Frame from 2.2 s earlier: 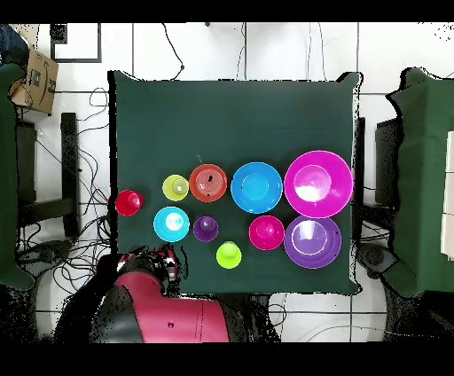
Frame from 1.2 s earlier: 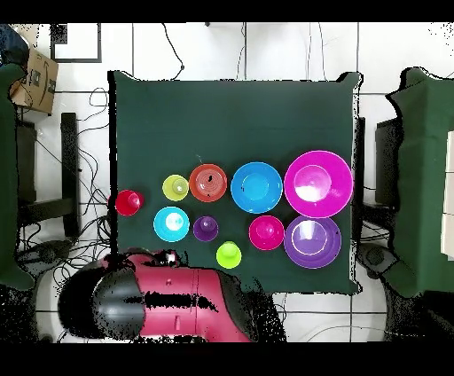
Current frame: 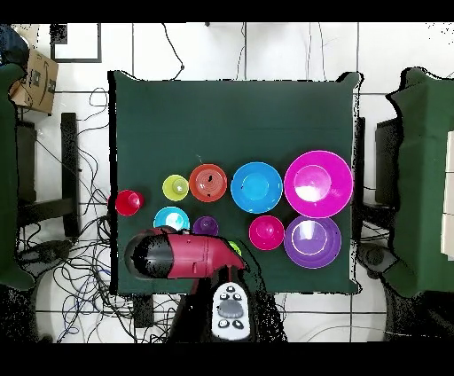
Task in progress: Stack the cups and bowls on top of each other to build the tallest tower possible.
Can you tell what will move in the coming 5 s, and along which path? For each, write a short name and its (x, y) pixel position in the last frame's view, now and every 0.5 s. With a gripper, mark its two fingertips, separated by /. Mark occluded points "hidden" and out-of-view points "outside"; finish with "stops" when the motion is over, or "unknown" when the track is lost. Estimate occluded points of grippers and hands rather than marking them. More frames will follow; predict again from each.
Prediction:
gripper: (169, 233)/(184, 233) (172, 236)/(186, 236) (173, 234)/(187, 234) (175, 228)/(189, 227) (179, 220)/(194, 220) (190, 218)/(204, 218) (192, 220)/(206, 220) stops

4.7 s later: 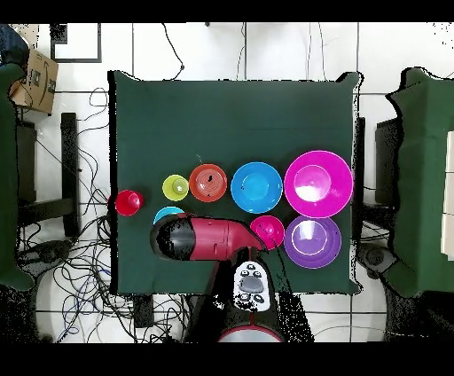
gripper: (190, 223)/(204, 222) (192, 221)/(206, 221) (195, 214)/(209, 214) (199, 205)/(213, 206) (201, 200)/(215, 201) (202, 198)/(216, 199) (202, 201)/(216, 201) (206, 203)/(219, 203) (209, 203)/(221, 203) (210, 203)/(222, 203) (210, 207)/(223, 208)

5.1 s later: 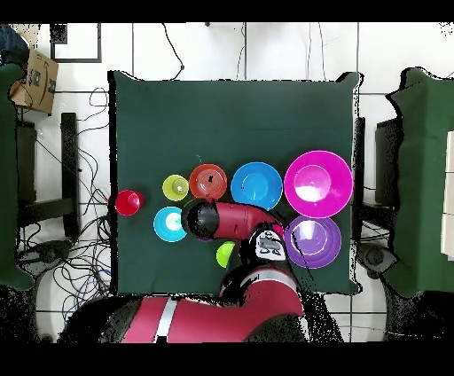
gripper: (210, 207)/(223, 208) (211, 202)/(224, 202) (212, 204)/(225, 205) (213, 206)/(226, 207) (214, 201)/(227, 201) (215, 195)/(228, 195) (214, 194)/(227, 194) (210, 192)/(223, 192) (209, 192)/(223, 192) (209, 194)/(222, 194) (208, 198)/(222, 198)

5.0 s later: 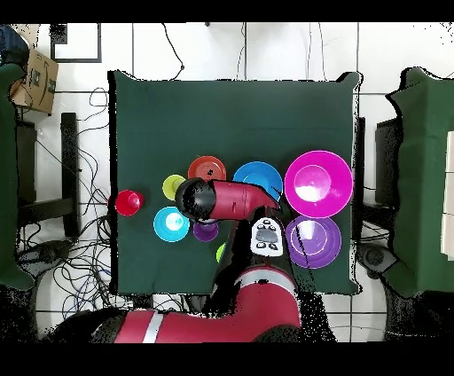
gripper: (209, 197)/(222, 197) (208, 197)/(221, 197) (207, 196)/(220, 196) (207, 191)/(221, 191) (209, 180)/(222, 180) (212, 181)/(225, 181) (215, 183)/(228, 183) (214, 183)/(226, 183) (205, 177)/(218, 177) (200, 172)/(214, 172) (193, 171)/(206, 171)

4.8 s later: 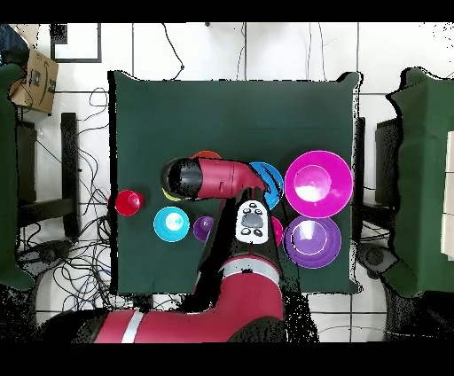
orange bowl: (206, 170) (206, 170) (206, 170) (206, 170) (206, 170) (209, 169) (211, 168) (212, 167) (213, 160) (215, 159) (224, 159)
gripper: (198, 171)/(211, 171) (186, 172)/(199, 172) (184, 172)/(197, 173) (187, 174)/(199, 175) (188, 169)/(201, 169) (191, 167)/(199, 168) (195, 166)/(195, 166) (196, 163)/(196, 163) (196, 155)/(196, 155) (197, 154)/(197, 154) (205, 151)/(205, 151)

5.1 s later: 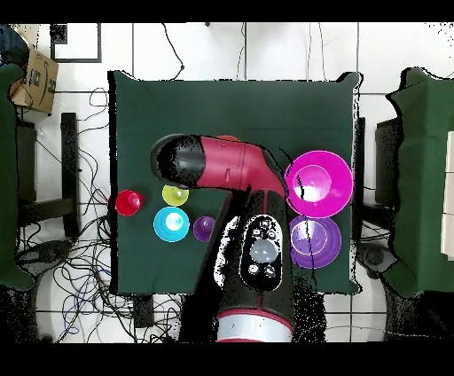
orange bowl: (227, 159) (252, 177) (262, 186) (260, 185) stops
gripper: (208, 153)/(208, 153) (236, 169)/(236, 169) (247, 178)/(247, 178) (245, 178)/(245, 178) (237, 180)/(241, 181) (232, 179)/(245, 182) (230, 178)/(244, 180) (218, 177)/(232, 178) (213, 176)/(227, 178) stops

